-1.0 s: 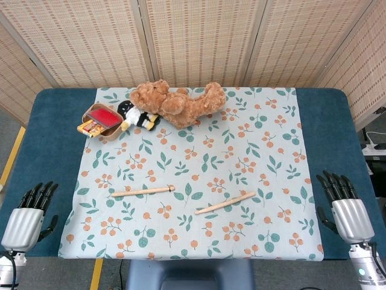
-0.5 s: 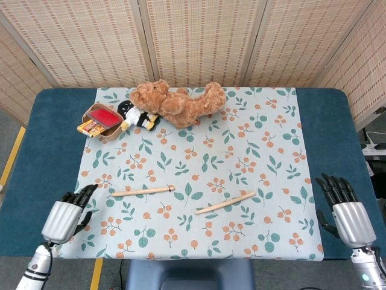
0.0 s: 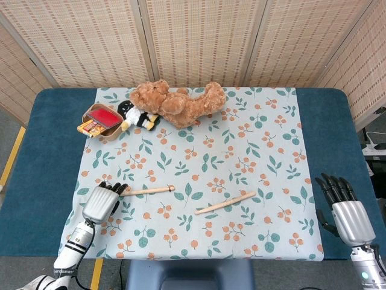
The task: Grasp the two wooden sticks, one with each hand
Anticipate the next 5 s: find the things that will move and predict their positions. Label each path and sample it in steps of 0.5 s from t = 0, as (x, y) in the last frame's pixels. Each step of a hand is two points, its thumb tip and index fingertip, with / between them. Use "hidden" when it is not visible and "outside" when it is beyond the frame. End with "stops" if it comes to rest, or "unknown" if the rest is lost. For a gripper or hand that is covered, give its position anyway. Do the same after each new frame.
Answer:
wooden stick with black mark: (143, 192) (143, 192) (143, 192) (145, 192) (145, 192) (138, 192) (132, 190) (130, 190) stops
left robot hand: (118, 202)/(127, 185) (125, 197)/(131, 184) (127, 198)/(133, 187) (128, 199)/(135, 188) (127, 200)/(133, 188) (120, 199)/(125, 188) (114, 197)/(118, 187) (113, 197)/(117, 187) stops
right robot hand: (318, 210)/(316, 178) (317, 211)/(314, 179) (316, 211)/(312, 180) (316, 212)/(311, 181) (302, 212)/(295, 183) (269, 209)/(258, 186) (245, 206)/(236, 190) (240, 206)/(233, 194) (239, 206)/(233, 196) (239, 207)/(233, 198) (238, 208)/(234, 199)

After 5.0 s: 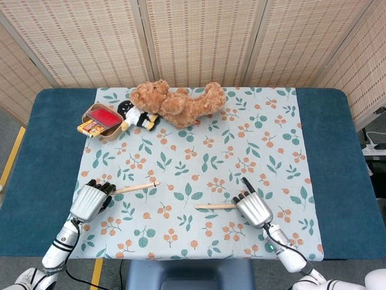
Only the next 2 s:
wooden stick with black mark: (128, 189) (125, 187) (143, 187) (156, 192) (159, 193)
plain wooden stick: (226, 206) (221, 206) (198, 204) (192, 200) (195, 196)
left robot hand: (111, 197)/(115, 186) (109, 195)/(112, 184) (126, 196)/(130, 185) (136, 201)/(140, 189) (138, 202)/(142, 191)
right robot hand: (238, 208)/(234, 199) (236, 208)/(230, 198) (216, 206)/(211, 196) (210, 202)/(205, 192) (214, 199)/(209, 188)

